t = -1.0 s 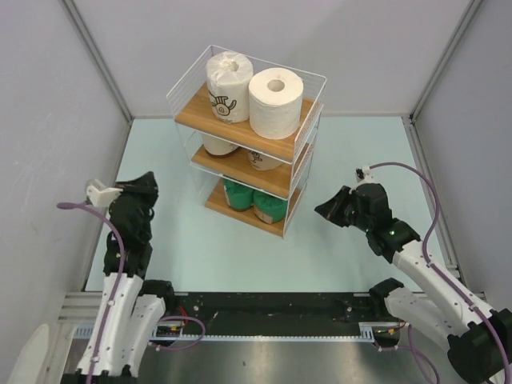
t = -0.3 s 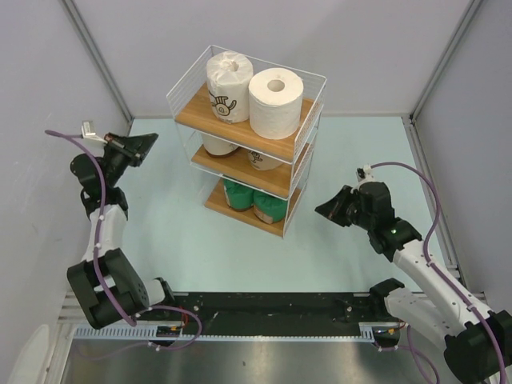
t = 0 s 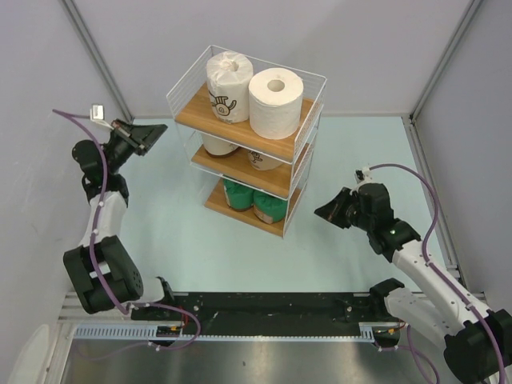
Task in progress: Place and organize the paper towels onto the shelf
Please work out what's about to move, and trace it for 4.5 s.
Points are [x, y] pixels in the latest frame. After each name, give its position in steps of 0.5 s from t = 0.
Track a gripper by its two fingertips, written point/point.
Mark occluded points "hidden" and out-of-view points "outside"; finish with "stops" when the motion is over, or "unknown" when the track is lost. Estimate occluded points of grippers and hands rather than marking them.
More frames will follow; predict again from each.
robot's left gripper: [166, 126]/[166, 126] [178, 115]/[178, 115] [199, 113]/[199, 113] [212, 115]/[212, 115] [212, 119]/[212, 119] [190, 106]/[190, 106] [162, 142]/[164, 140] [163, 193]/[182, 186] [166, 214]/[185, 205] [167, 215]/[187, 206]
robot's right gripper: [317, 210]/[317, 210] [319, 212]/[319, 212] [319, 213]/[319, 213] [321, 216]/[321, 216] [321, 217]/[321, 217] [321, 218]/[321, 218] [327, 215]/[327, 215] [338, 202]/[352, 208] [343, 205]/[367, 205] [342, 210]/[367, 207]

